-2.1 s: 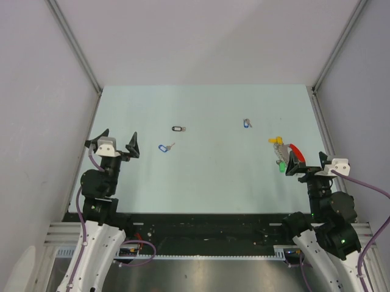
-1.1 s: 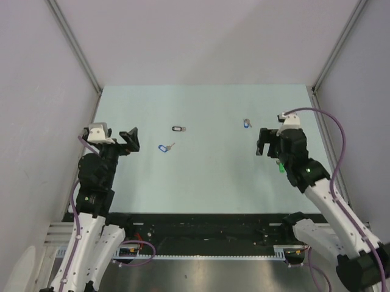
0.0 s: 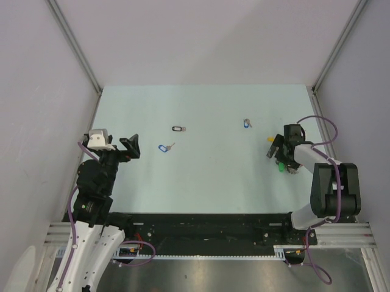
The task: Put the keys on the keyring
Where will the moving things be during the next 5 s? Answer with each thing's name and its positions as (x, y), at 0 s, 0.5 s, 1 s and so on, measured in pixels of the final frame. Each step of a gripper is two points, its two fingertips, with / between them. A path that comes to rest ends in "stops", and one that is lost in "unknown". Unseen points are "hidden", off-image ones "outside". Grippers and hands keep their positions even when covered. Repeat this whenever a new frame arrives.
metal key organizer with red handle: (289, 156) (249, 162) (248, 162) (247, 163) (243, 164) (243, 164) (243, 164) (241, 167) (235, 174) (231, 181) (230, 181)
robot's left gripper: (113, 135)/(136, 134) (113, 135)/(136, 134) (113, 135)/(136, 134) (116, 135)/(139, 134) (120, 135)/(142, 135) (130, 136)/(152, 138) (136, 138)/(157, 142) (138, 138)/(159, 143) (141, 139)/(161, 144) stops
robot's right gripper: (271, 157)/(287, 165) (224, 162)/(240, 164) (231, 164)/(242, 164) (231, 165)/(238, 165) (215, 179)/(219, 177) (229, 164)/(234, 163) (234, 174)/(239, 174) (233, 173)/(234, 173) (221, 185)/(221, 185) (220, 182)/(223, 180) (220, 182)/(222, 181)

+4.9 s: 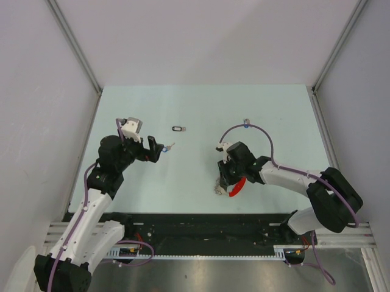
metal key organizer with red handle: (230, 181) (230, 181) (228, 180) (226, 182) (223, 184) (221, 187) (222, 188) (222, 188) (222, 188) (222, 186) (220, 182)
robot's left gripper: (144, 139)/(163, 145) (144, 139)/(163, 145) (144, 139)/(163, 145) (146, 140)/(165, 147) (159, 145)/(175, 154) (159, 144)/(175, 154) (159, 144)/(175, 154) (159, 144)/(175, 154) (159, 144)/(175, 154) (159, 144)/(175, 154) (183, 155)/(192, 170)
robot's right gripper: (221, 182)/(224, 181) (219, 181)/(220, 181) (215, 181)/(216, 180) (214, 179)/(214, 179) (210, 169)/(210, 169) (210, 188)/(210, 188) (209, 183)/(211, 180) (208, 186)/(209, 184) (209, 190)/(210, 188) (211, 186)/(211, 186) (213, 175)/(213, 175)

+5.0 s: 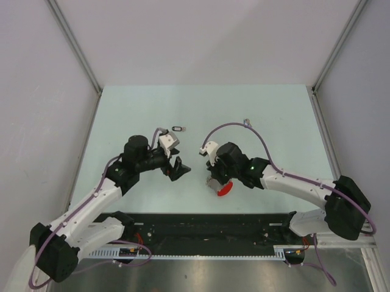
metal key organizer with red handle: (221, 182) (219, 185) (217, 189) (219, 196) (220, 195) (220, 195) (220, 195) (219, 191) (219, 184) stops
robot's left gripper: (180, 153)/(190, 169) (198, 155)/(202, 171) (206, 161)/(208, 173) (204, 173)/(207, 184) (207, 185)/(208, 192) (210, 186)/(210, 191) (211, 191)/(211, 191) (210, 186)/(210, 186) (211, 176)/(211, 176) stops
robot's right gripper: (212, 176)/(212, 176) (214, 175)/(214, 175) (214, 184)/(214, 184) (212, 192)/(212, 192) (212, 191)/(212, 191) (211, 190)/(211, 190) (212, 191)/(212, 191) (216, 183)/(217, 179) (217, 181)/(218, 179) (214, 177)/(216, 175) (213, 177)/(213, 176)

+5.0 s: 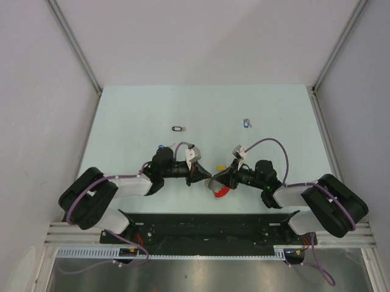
robot's left gripper: (212, 176)/(212, 176) (211, 177)/(211, 177) (200, 173)/(204, 182) (190, 175)/(196, 186) (189, 171)/(196, 182) (189, 175)/(197, 187) (197, 172)/(204, 185) (197, 169)/(204, 182) stops
robot's right gripper: (213, 176)/(213, 176) (212, 178)/(212, 178) (210, 175)/(210, 175) (214, 179)/(214, 179) (215, 185)/(215, 185) (215, 179)/(218, 174) (220, 182)/(224, 179) (215, 181)/(218, 180) (216, 182)/(218, 182) (214, 182)/(216, 182) (211, 183)/(212, 182)

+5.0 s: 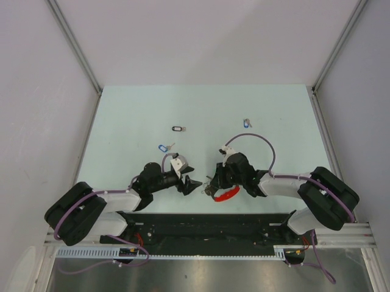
robot's left gripper: (195, 170)/(202, 183) (194, 171)/(202, 183) (194, 170)/(202, 184) (201, 175)/(205, 189) (203, 185)/(204, 193) (202, 187)/(203, 194) (201, 182)/(203, 189) (204, 178)/(205, 183) (208, 180)/(209, 185) (210, 184)/(210, 186) (211, 186)/(211, 187)

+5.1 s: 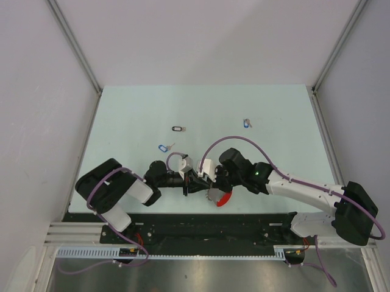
metal key organizer with red handle: (219, 194) (220, 193) (218, 191) (216, 189) (214, 188) (213, 187) (213, 187) (213, 187) (212, 187) stops
key with blue tag: (247, 123) (247, 123) hidden hidden (247, 123) (247, 123) (247, 123) (248, 129) (249, 141) hidden hidden
robot's left gripper: (211, 186)/(211, 186) (211, 185)/(211, 185) (208, 185)/(208, 185) (204, 184)/(204, 184) (202, 182)/(202, 182) (201, 181)/(201, 181) (201, 182)/(201, 182) (200, 182)/(200, 182) (198, 181)/(198, 181) stops
robot's right gripper: (212, 186)/(212, 186) (212, 185)/(212, 184) (217, 168)/(222, 161) (241, 143)/(250, 141) (242, 116)/(251, 115) (243, 120)/(250, 118) (244, 122)/(248, 120) (247, 124)/(248, 123) (238, 151)/(239, 151) (234, 160)/(238, 158) (241, 145)/(246, 143)

